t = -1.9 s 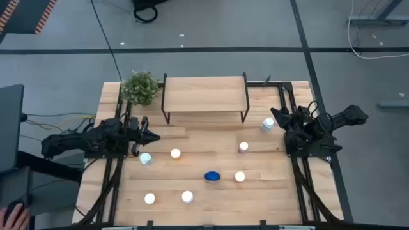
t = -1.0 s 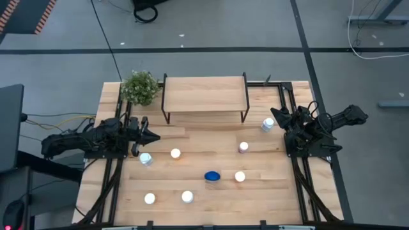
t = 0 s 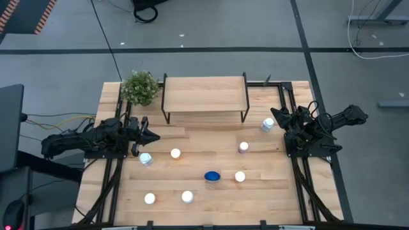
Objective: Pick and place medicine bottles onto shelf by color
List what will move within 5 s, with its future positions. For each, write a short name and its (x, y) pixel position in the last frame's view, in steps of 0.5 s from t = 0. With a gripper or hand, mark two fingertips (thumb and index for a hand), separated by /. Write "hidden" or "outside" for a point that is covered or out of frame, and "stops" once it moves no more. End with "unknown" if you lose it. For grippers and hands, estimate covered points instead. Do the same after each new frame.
robot's left gripper: (161, 138)/(161, 139) (160, 134)/(159, 135) (159, 123)/(159, 129) (153, 143)/(151, 152) (153, 146)/(152, 157) (152, 148)/(152, 158) (141, 154)/(144, 165) (142, 152)/(147, 165) (140, 153)/(145, 166) (142, 154)/(148, 166) (143, 157)/(147, 163)
robot's right gripper: (271, 109)/(270, 108) (272, 108)/(271, 107) (266, 109)/(266, 109) (251, 125)/(251, 124) (249, 127)/(250, 121) (236, 139)/(239, 126) (232, 145)/(235, 132) stops

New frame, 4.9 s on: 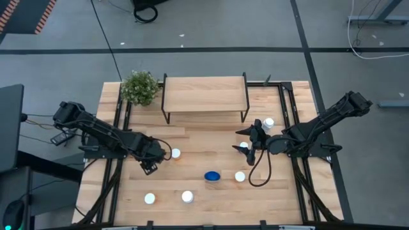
white bottle with blue label: hidden hidden (166, 126) (167, 130) (168, 134) (167, 135) (167, 134) hidden hidden hidden hidden
robot's left gripper: (143, 157)/(146, 163) (151, 154)/(154, 161) (161, 122)/(164, 130) (169, 105)/(171, 114) (174, 99)/(175, 105) (169, 130)/(170, 139) (176, 144)/(176, 156) (176, 146)/(176, 161) stops

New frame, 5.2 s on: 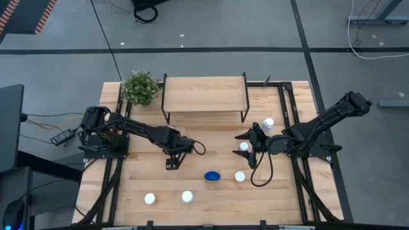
hand on the left: outside outside outside outside outside outside outside (147, 227)/(143, 219) outside outside (144, 220)/(136, 215)
robot's left gripper: (174, 149)/(174, 160) (177, 150)/(178, 161) (178, 148)/(178, 158) (174, 146)/(173, 156) (180, 117)/(180, 127) (173, 90)/(174, 100) (173, 85)/(174, 92) (172, 83)/(174, 91) (172, 74)/(175, 82) (168, 93)/(170, 100) (173, 67)/(179, 75)

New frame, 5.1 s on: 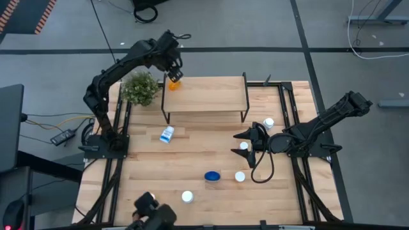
orange pill bottle with white cap: (174, 82) (174, 83) (173, 84) (190, 78) (204, 75) (208, 85) (197, 90) (193, 93) (190, 96) stops
hand on the left: (144, 220)/(136, 215) (149, 222)/(142, 216) (153, 224)/(148, 218) outside outside outside outside outside outside outside outside
robot's left gripper: (170, 66)/(176, 73) (174, 76)/(180, 85) (175, 79)/(179, 87) (181, 78)/(185, 85) (206, 75)/(209, 81) (207, 81)/(210, 88) (194, 86)/(199, 92) (185, 92)/(191, 96) (185, 96)/(192, 101) (183, 94)/(192, 101) (175, 84)/(184, 93)

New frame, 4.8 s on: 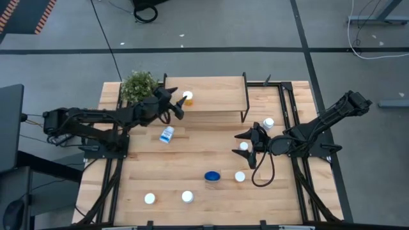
hand on the right: outside outside outside outside outside outside (307, 195)/(305, 202) (342, 168)/(339, 174) (363, 95)/(359, 100) outside outside
robot's left gripper: (178, 89)/(187, 97) (189, 88)/(193, 96) (200, 103)/(200, 104) (198, 103)/(198, 104) (192, 100)/(192, 100) (188, 92)/(189, 92) (185, 89)/(185, 90) (190, 87)/(190, 88) (190, 84)/(190, 85) (191, 87)/(191, 87) (193, 86)/(194, 87)

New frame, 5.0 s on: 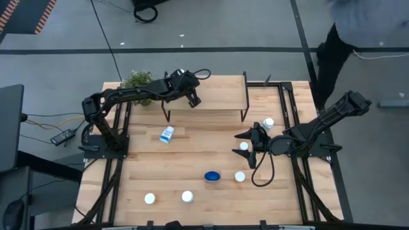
hand on the left: outside outside outside (174, 217)/(169, 211) (171, 220)/(165, 215) (171, 223)/(165, 218) (174, 224)/(167, 220) outside outside outside outside
robot's left gripper: (193, 86)/(194, 87) (195, 60)/(195, 60) (195, 60)/(195, 60) (192, 67)/(192, 68) (188, 71)/(188, 71) (186, 72)/(186, 72) (195, 72)/(195, 72) (179, 97)/(180, 100) (178, 109)/(184, 120) (165, 128)/(173, 136) (156, 135)/(166, 141)

